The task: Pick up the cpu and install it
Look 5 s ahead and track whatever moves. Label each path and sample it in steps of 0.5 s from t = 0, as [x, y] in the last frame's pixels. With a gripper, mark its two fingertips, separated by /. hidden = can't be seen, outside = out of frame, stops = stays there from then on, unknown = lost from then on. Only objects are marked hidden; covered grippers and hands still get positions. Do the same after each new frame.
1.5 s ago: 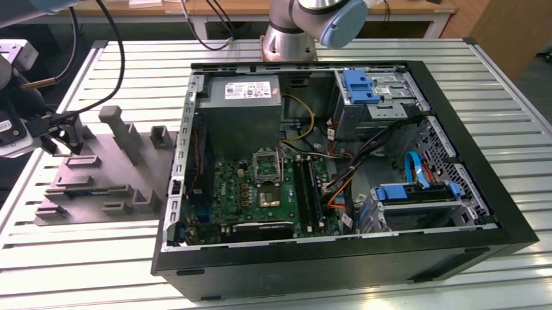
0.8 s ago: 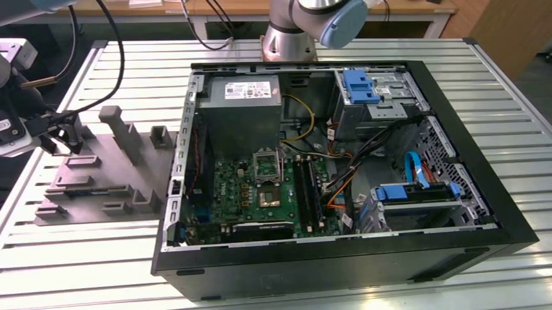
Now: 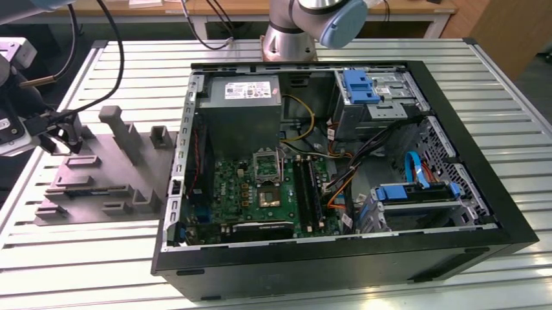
small square CPU chip: [61, 154] [61, 154] [61, 153] [61, 153] [60, 152] [57, 149] [55, 147] [55, 146] [55, 146] [53, 144] [51, 142]
gripper: [80, 155]/[59, 155] [80, 154]/[58, 155] [80, 154]/[58, 155] [79, 153]/[58, 154] [79, 153]/[57, 154] [76, 150]/[55, 151] [74, 147]/[52, 148] [74, 147]/[52, 148] [73, 147]/[51, 148] [72, 145]/[49, 146] [70, 143]/[47, 144]

